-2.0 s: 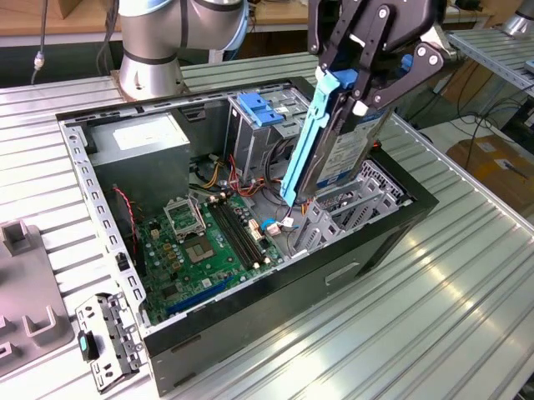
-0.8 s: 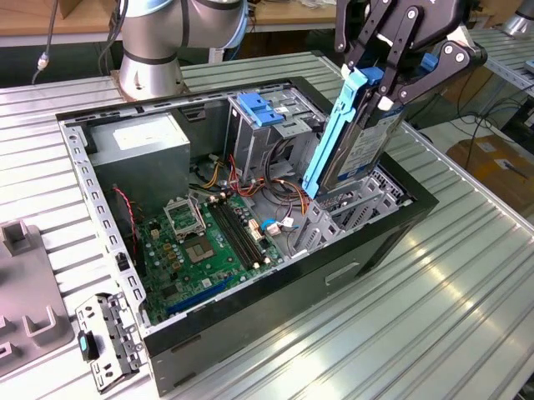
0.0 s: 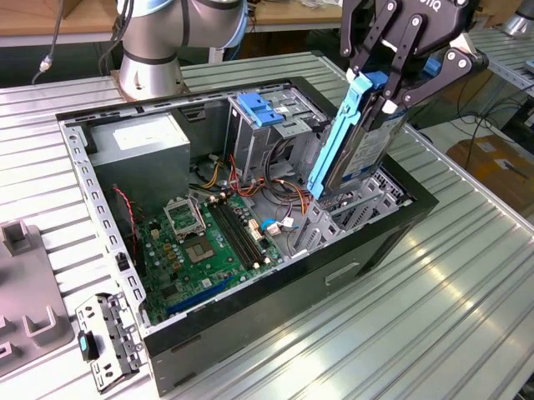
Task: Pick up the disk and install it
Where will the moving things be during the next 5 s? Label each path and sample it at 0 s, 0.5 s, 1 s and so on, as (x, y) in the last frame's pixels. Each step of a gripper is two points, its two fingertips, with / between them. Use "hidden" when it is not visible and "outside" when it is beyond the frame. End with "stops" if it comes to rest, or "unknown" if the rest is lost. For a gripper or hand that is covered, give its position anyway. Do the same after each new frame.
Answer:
hard disk in blue caddy: (370, 132) (375, 136) (379, 140) (382, 142) (382, 143) (381, 144) (380, 145) (379, 146) (377, 149) (375, 152) (373, 154)
gripper: (354, 108)/(373, 124) (360, 114)/(377, 129) (366, 118)/(383, 133) (369, 120)/(386, 135) (370, 120)/(387, 135) (370, 120)/(387, 135) (370, 120)/(387, 135) (367, 124)/(383, 139) (364, 126)/(380, 141) (362, 131)/(377, 145) (360, 134)/(375, 148)

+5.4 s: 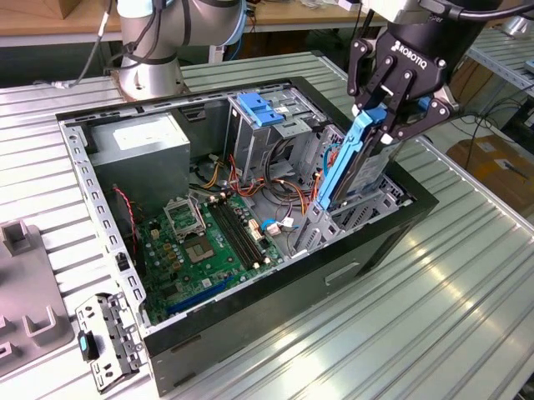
hard disk in blue caddy: (371, 157) (371, 157) (371, 158) (371, 159) (370, 159) (359, 177) (348, 195) (341, 207) (338, 214) stops
gripper: (358, 136)/(373, 150) (358, 138)/(372, 152) (357, 138)/(372, 152) (357, 138)/(372, 153) (357, 138)/(372, 153) (354, 144)/(368, 159) (353, 147)/(367, 161) (350, 147)/(368, 166) (347, 156)/(364, 173) (352, 171)/(353, 172) (349, 178)/(349, 179)

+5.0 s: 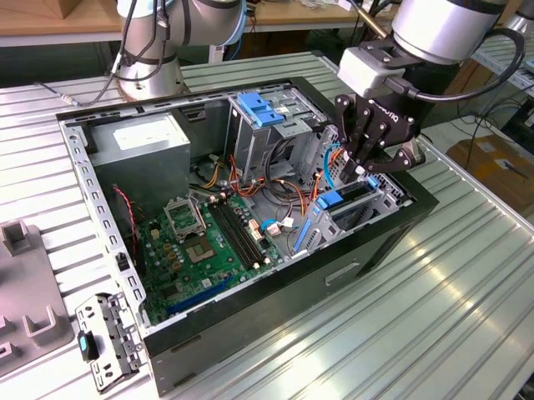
gripper: (349, 178)/(349, 179) (348, 181)/(348, 181) (348, 181)/(348, 181) (348, 181)/(348, 181) (351, 180)/(352, 180) (355, 179)/(355, 179) (355, 179)/(355, 179) (355, 179)/(355, 179) (355, 179)/(355, 179) (356, 179)/(356, 179) (363, 176)/(364, 176)

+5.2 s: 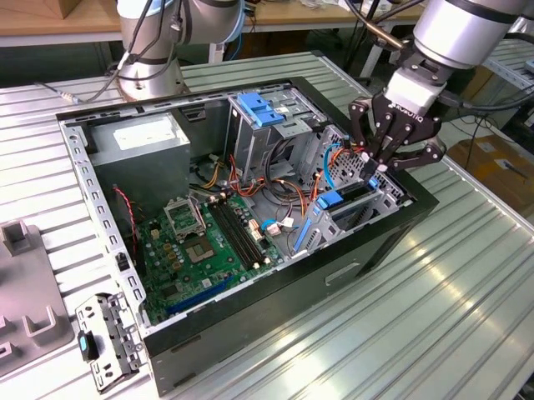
gripper: (366, 175)/(366, 175) (370, 173)/(370, 173) (370, 173)/(370, 173) (370, 173)/(371, 173) (371, 171)/(372, 172) (374, 169)/(374, 170) (375, 169)/(375, 169) (376, 168)/(376, 168) (379, 166)/(379, 166) stops

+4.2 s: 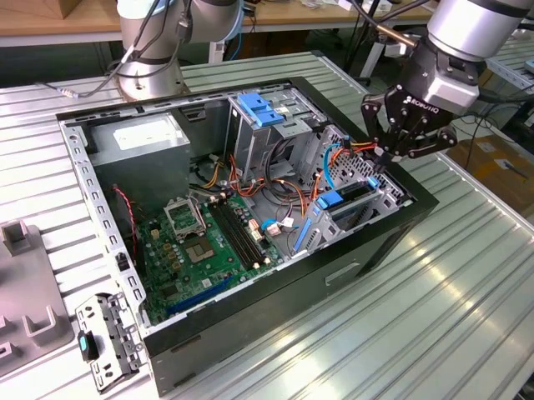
gripper: (380, 165)/(380, 165) (381, 165)/(381, 165) (381, 164)/(382, 164) (382, 162)/(383, 162) (384, 160)/(385, 160) (386, 156)/(387, 156) (388, 155)/(388, 155) (390, 152)/(391, 152) (390, 148)/(391, 148) (386, 144)/(387, 144) (386, 143)/(386, 143)

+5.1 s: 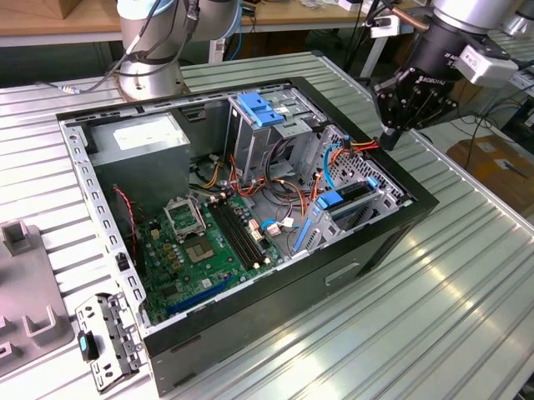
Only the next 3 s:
gripper: (386, 143)/(386, 143) (386, 143)/(386, 143) (385, 140)/(385, 140) (384, 140)/(384, 140) (374, 136)/(381, 135) stops

